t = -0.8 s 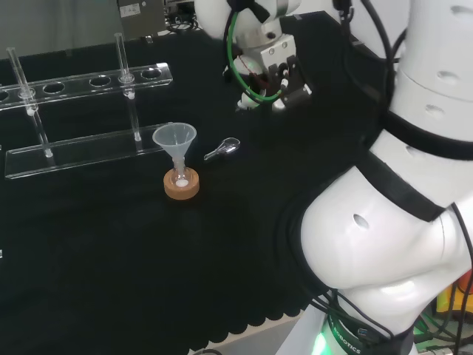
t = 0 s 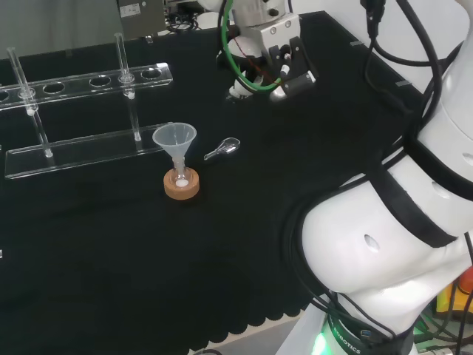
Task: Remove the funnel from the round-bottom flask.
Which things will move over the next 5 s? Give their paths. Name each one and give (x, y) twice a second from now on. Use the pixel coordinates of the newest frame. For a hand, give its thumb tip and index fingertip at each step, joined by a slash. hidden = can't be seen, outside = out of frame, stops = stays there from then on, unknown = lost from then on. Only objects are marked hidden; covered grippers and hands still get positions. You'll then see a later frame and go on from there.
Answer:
translucent plastic funnel: (176, 143) (176, 143) (176, 143) (176, 143) (176, 143) (176, 143) (176, 143) (176, 143) (176, 143) (176, 139) (174, 123)
white and black five-fingered robot hand: (228, 101)/(221, 66) (201, 112)/(194, 74) (179, 124)/(172, 83) (169, 135)/(161, 95) (164, 143)/(156, 105) (164, 150)/(154, 112) (168, 155)/(158, 119) (173, 160)/(162, 127) (176, 161)/(167, 134) (177, 154)/(173, 136) (175, 139)/(171, 121)

